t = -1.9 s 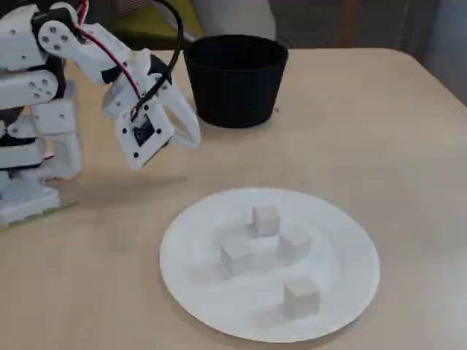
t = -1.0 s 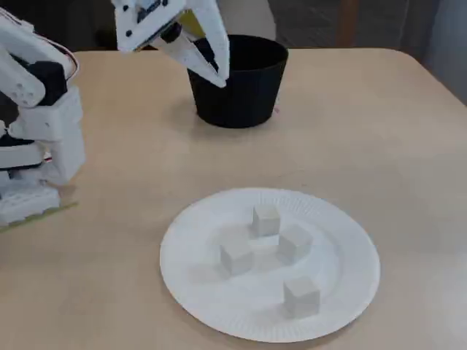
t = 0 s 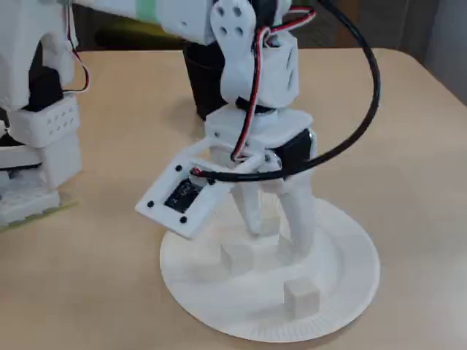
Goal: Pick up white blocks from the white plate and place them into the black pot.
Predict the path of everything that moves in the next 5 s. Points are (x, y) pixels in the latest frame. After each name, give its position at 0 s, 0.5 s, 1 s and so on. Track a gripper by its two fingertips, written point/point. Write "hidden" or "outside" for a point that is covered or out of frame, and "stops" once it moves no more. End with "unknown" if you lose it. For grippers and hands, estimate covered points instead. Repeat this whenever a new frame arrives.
white block: (301, 297) (306, 291) (311, 285) hidden hidden (255, 16) hidden hidden hidden hidden hidden
white block: (236, 257) hidden hidden hidden (236, 257) (236, 257) (236, 257) (236, 257) (236, 257) (236, 257) (243, 248)
gripper: (258, 233)/(298, 251) (279, 265)/(330, 294) (279, 291)/(293, 302) (392, 142)/(413, 137) outside (238, 46)/(248, 40) (237, 39)/(250, 29) (278, 67)/(279, 67) (209, 174)/(211, 174) (202, 223)/(231, 249) (212, 239)/(247, 269)

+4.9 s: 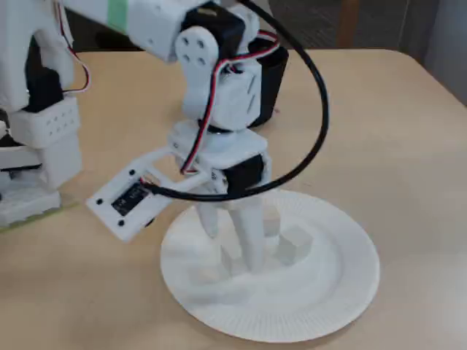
white block: (236, 257) (272, 216) hidden hidden hidden hidden hidden hidden hidden hidden hidden
white block: (295, 244) (295, 244) (295, 244) (295, 244) (295, 244) (295, 244) (295, 244) (295, 244) (295, 244) (296, 243) (331, 147)
gripper: (210, 236)/(247, 269) (244, 260)/(257, 268) (309, 36)/(323, 24) (225, 25)/(231, 13) (236, 42)/(247, 21) (247, 116)/(247, 116) (281, 180)/(306, 183) (265, 214)/(317, 233) (242, 223)/(293, 251) (266, 231)/(309, 251) (323, 221)/(341, 223)

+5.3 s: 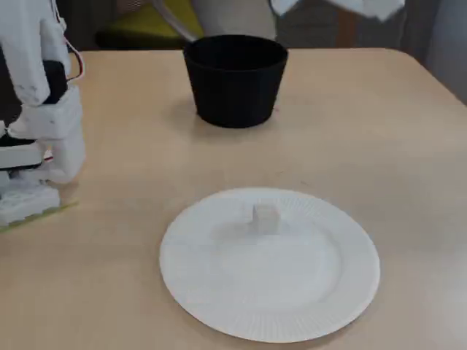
white block: (266, 220) (266, 220) (266, 220) (266, 220) (266, 220) (266, 220) (266, 220) (265, 221) (260, 179) (262, 7) hidden
gripper: (378, 16)/(395, 1) outside (212, 35)/(219, 23) (232, 40)/(260, 0) (241, 118)/(241, 118) (221, 188)/(221, 188) (234, 202)/(279, 189) (237, 214)/(285, 203) (247, 226)/(263, 222) outside outside

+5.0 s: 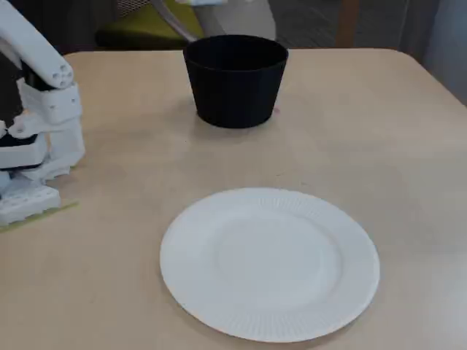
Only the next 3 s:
gripper: outside (240, 41)/(246, 29) (234, 31)/outside (232, 17)/(232, 17) (194, 135)/(194, 135) (191, 153)/(191, 153) (191, 153)/(191, 153)

